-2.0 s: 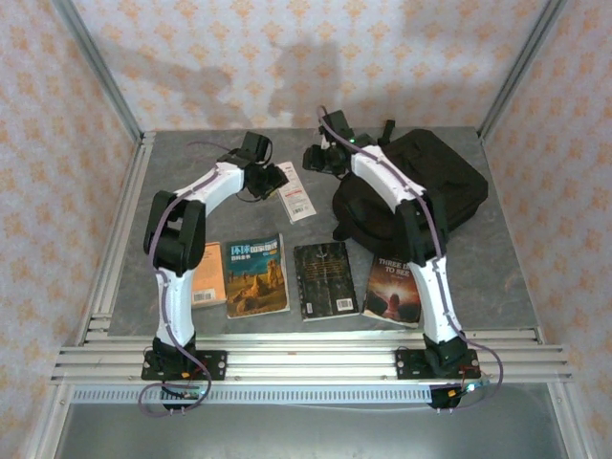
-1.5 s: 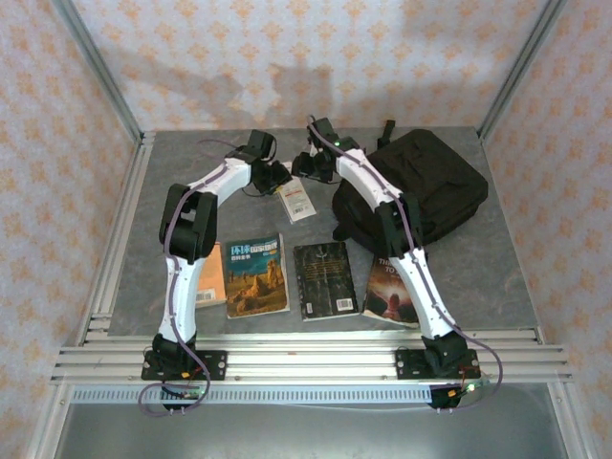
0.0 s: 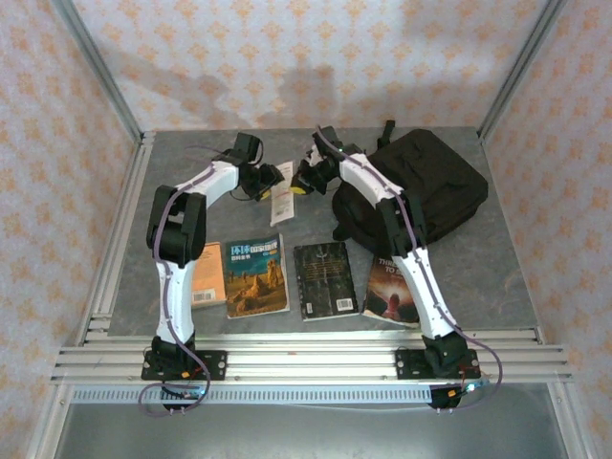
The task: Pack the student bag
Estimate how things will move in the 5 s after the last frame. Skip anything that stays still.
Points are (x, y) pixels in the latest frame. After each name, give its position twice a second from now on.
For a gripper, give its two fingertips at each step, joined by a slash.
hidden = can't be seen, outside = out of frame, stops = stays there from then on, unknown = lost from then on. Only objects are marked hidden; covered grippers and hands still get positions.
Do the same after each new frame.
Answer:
white plastic stationery packet: (282, 193) (300, 166) (316, 167) (324, 177) (326, 179) (318, 186) (272, 206) (253, 225) (258, 237) (263, 236) (268, 235)
robot's left gripper: (268, 191)/(279, 182) (243, 193)/(258, 169) (271, 223)/(279, 195) (290, 215)/(294, 201) (303, 209)/(306, 200) (299, 202)/(299, 202) (256, 215)/(256, 214) (240, 236)/(240, 236) (250, 244)/(250, 244) (254, 244)/(254, 244) (260, 243)/(261, 243)
robot's right gripper: (291, 189)/(291, 189) (310, 163)/(310, 163) (322, 172)/(322, 172) (335, 183)/(335, 183) (339, 186)/(339, 186) (339, 192)/(339, 193) (348, 176)/(377, 193) (332, 186)/(365, 187) (337, 190)/(363, 190) (352, 193)/(364, 193) (365, 187)/(365, 187)

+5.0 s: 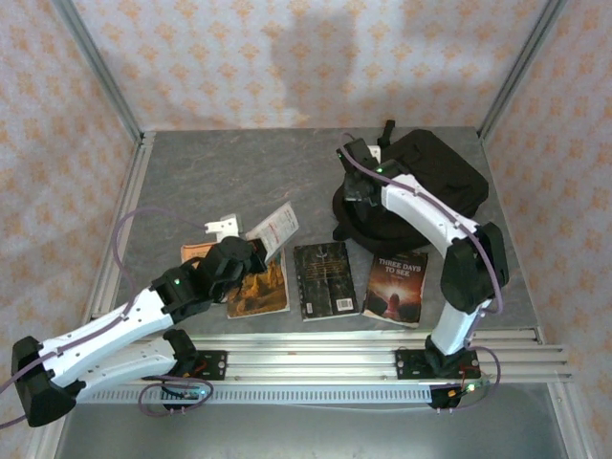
white plastic stationery packet: (268, 235) (317, 204) (346, 219) (358, 209) (362, 202) (344, 191) (348, 189) (354, 198) hidden hidden hidden
black backpack: (410, 193) (412, 192) (411, 191) (411, 192) (411, 192) (411, 190) (393, 192) (381, 196) (371, 201) stops
robot's left gripper: (261, 242)/(261, 242) (305, 211)/(305, 211) (344, 216)/(344, 216) (349, 204)/(349, 204) (348, 206)/(348, 206) (329, 200)/(329, 200) (331, 190)/(331, 190) (358, 205)/(358, 205) (378, 211)/(390, 200) (348, 200)/(365, 190) (257, 216)/(284, 208)
robot's right gripper: (365, 187)/(365, 187) (381, 169)/(381, 169) (381, 165)/(395, 168) (382, 166)/(413, 173) (384, 180)/(408, 183) (398, 167)/(398, 167) (395, 144)/(395, 144) (375, 152)/(375, 152) (368, 154)/(368, 154) (381, 158)/(381, 158) (354, 176)/(375, 183)

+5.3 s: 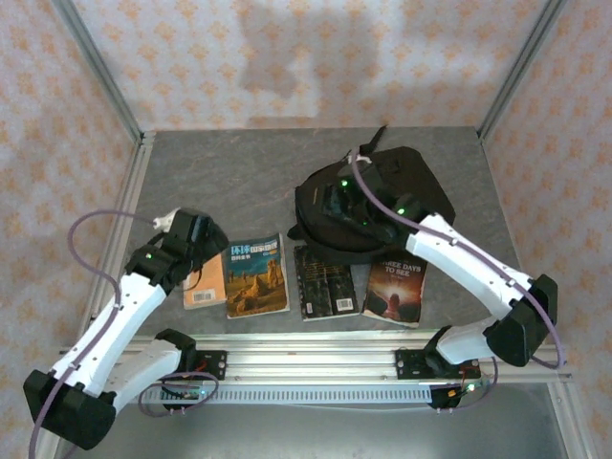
orange paperback book: (204, 275) (204, 275) (213, 269) (223, 271) (230, 274) (229, 272) (225, 273) (223, 273) (220, 272) (214, 276) (215, 278)
blue desert-cover magazine: (256, 275) (256, 275) (265, 274) (274, 274) (282, 275) (282, 275) (282, 272) (282, 270) (280, 269) (274, 268) (273, 268)
black paperback book: (326, 281) (326, 281) (327, 281) (336, 281) (344, 281) stops
dark red 'Three Days to See' book: (395, 288) (395, 288) (395, 288) (401, 288) (407, 289) stops
robot's left gripper: (190, 254)/(216, 236) (165, 284)/(188, 265) (190, 277)/(204, 265) (211, 279)/(219, 271) (210, 282)/(213, 279) (210, 279)/(211, 278) (205, 282)/(206, 280) (204, 282)/(205, 281) (204, 280)/(204, 280) (200, 290)/(200, 290) (203, 290)/(203, 290)
robot's right gripper: (323, 194)/(347, 197) (275, 251)/(300, 246) (242, 268)/(262, 266) (247, 261)/(266, 262) (243, 262)/(257, 263) (235, 270)/(251, 269) (229, 264)/(250, 262) (222, 267)/(241, 265) (223, 261)/(238, 264) (217, 261)/(228, 265) (218, 265)/(227, 268)

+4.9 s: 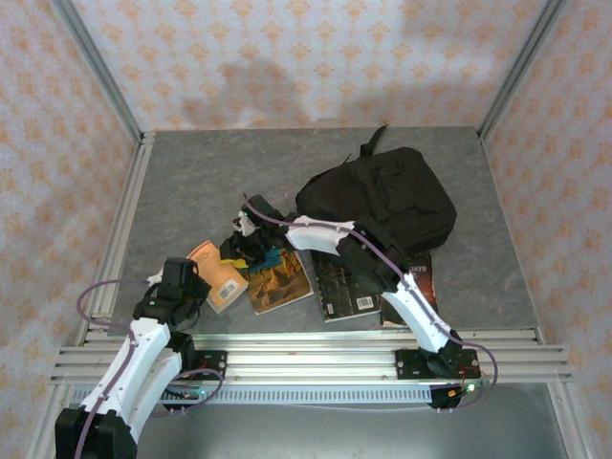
orange paperback book: (214, 276) (217, 283) (223, 279) (229, 276) (236, 272) (239, 271) (237, 273) (235, 276) (232, 276) (226, 274) (227, 273)
robot's left gripper: (202, 290)/(202, 290) (199, 297)/(204, 290) (196, 301)/(207, 287) (210, 288)/(210, 288) (212, 276)/(212, 276) (212, 292)/(212, 292) stops
robot's right gripper: (218, 264)/(228, 267) (229, 271)/(230, 271) (247, 272)/(247, 272) (255, 264)/(258, 264) (265, 250)/(273, 249) (247, 256)/(261, 253) (237, 268)/(252, 267) (239, 269)/(252, 272) (235, 261)/(247, 266) (229, 259)/(240, 264) (223, 272)/(234, 277)

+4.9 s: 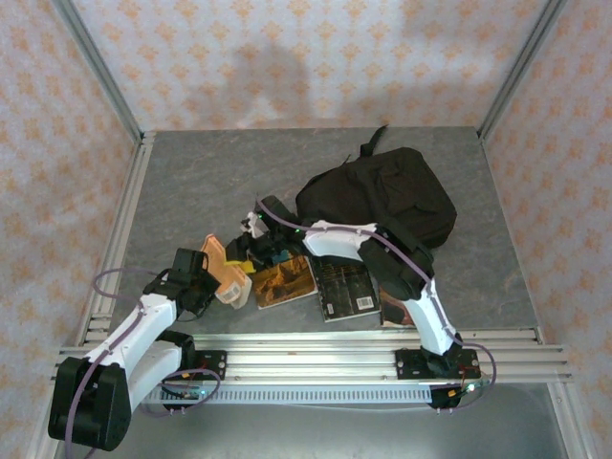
orange paperback book: (225, 272) (238, 267) (257, 241) (283, 215) (296, 207) (300, 204) (302, 207) (295, 209) (286, 218) (272, 238) (258, 257)
robot's left gripper: (214, 292)/(214, 292) (214, 292)/(214, 292) (218, 279)/(228, 266) (231, 248)/(241, 238) (254, 243)/(264, 220) (264, 234)/(273, 213) (271, 217)/(280, 198) (282, 207)/(283, 204) (254, 213)/(257, 209) (240, 253)/(244, 250) (235, 261)/(240, 259)
robot's right gripper: (224, 264)/(234, 269) (233, 283)/(241, 285) (250, 261)/(258, 261) (303, 217)/(311, 211) (304, 203)/(309, 196) (312, 200)/(318, 193) (314, 208)/(319, 200) (311, 211)/(317, 203) (297, 246)/(312, 217) (305, 186)/(331, 173) (306, 197)/(338, 185)

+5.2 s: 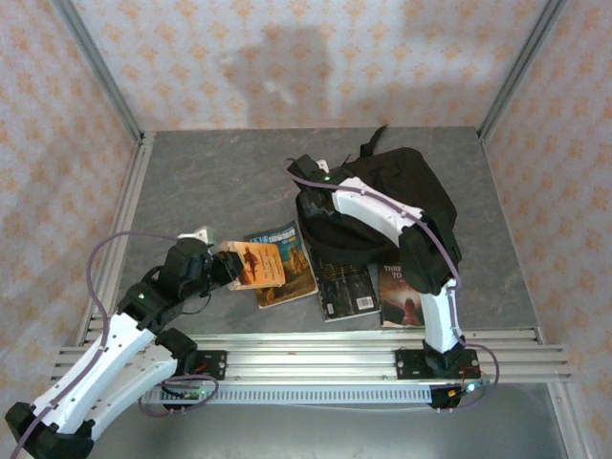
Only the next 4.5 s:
orange paperback book: (252, 265) (252, 266) (277, 229) (301, 210) (322, 191) (336, 192) (336, 193) (334, 194) (330, 199) (334, 204)
robot's left gripper: (235, 261)/(240, 259) (237, 262)/(242, 261) (259, 225)/(263, 223) (281, 206)/(285, 204) (309, 187)/(312, 185) (320, 189)/(323, 187) (321, 189)/(323, 187) (320, 190)/(323, 188) (315, 197)/(318, 194) (316, 200)/(319, 197)
robot's right gripper: (315, 204)/(341, 195) (340, 188)/(340, 188) (349, 184)/(349, 184) (348, 183)/(348, 183) (337, 178)/(360, 183) (343, 162)/(368, 166) (353, 166)/(374, 168) (364, 165)/(386, 167) (367, 171)/(368, 171) (374, 154)/(375, 154)

